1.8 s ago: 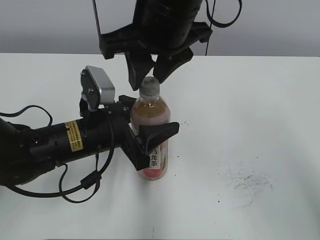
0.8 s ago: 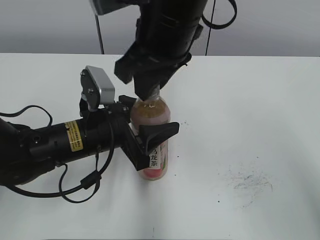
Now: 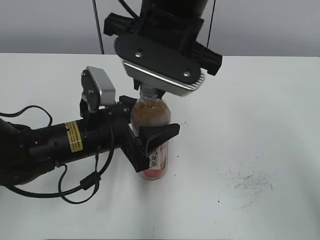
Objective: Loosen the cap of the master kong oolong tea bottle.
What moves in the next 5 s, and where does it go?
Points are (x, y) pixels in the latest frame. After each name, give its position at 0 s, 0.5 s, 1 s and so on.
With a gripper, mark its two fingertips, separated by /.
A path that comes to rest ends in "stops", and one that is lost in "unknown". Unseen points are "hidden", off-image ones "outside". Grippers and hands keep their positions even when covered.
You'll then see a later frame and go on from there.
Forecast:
gray bottle cap: (150, 85) (150, 85) (150, 85) (150, 85) (151, 85) (158, 85) (191, 89) (225, 93) (248, 110) (243, 127) (229, 127)
robot's right gripper: (157, 92)/(139, 87) (156, 88)/(139, 88) (156, 86)/(140, 88) (153, 87)/(137, 90) (154, 84)/(139, 90) (157, 81)/(142, 87) (185, 65)/(167, 62) (231, 79)/(219, 68) (256, 125)/(250, 114) (235, 135)/(238, 128) (225, 132)/(228, 126)

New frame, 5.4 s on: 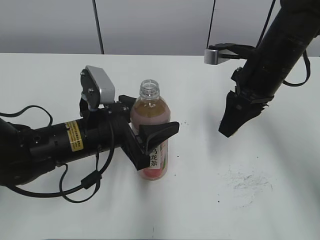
gray bottle cap: (228, 126) (245, 133) (256, 146) (253, 159) (251, 170) stops
robot's left gripper: (164, 108)/(175, 124) (164, 108)/(175, 124) (164, 108)/(175, 124) (164, 108)/(175, 124) (164, 108)/(176, 125) (162, 104)/(177, 124) (159, 69)/(177, 91) (144, 37)/(165, 62) (77, 46)/(104, 67) (19, 133)/(47, 143) outside
robot's right gripper: (225, 132)/(228, 126) (243, 135)/(248, 129) (248, 163)/(257, 159) (244, 176)/(257, 169) (244, 176)/(259, 169) (246, 167)/(262, 160) (248, 170)/(264, 163) (250, 172)/(266, 165) (253, 163)/(269, 156) (274, 147)/(291, 138) outside

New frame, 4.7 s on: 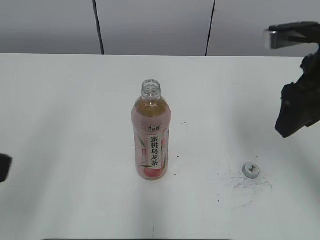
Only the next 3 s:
robot's right gripper: (285, 134)/(303, 124) outside outside stops

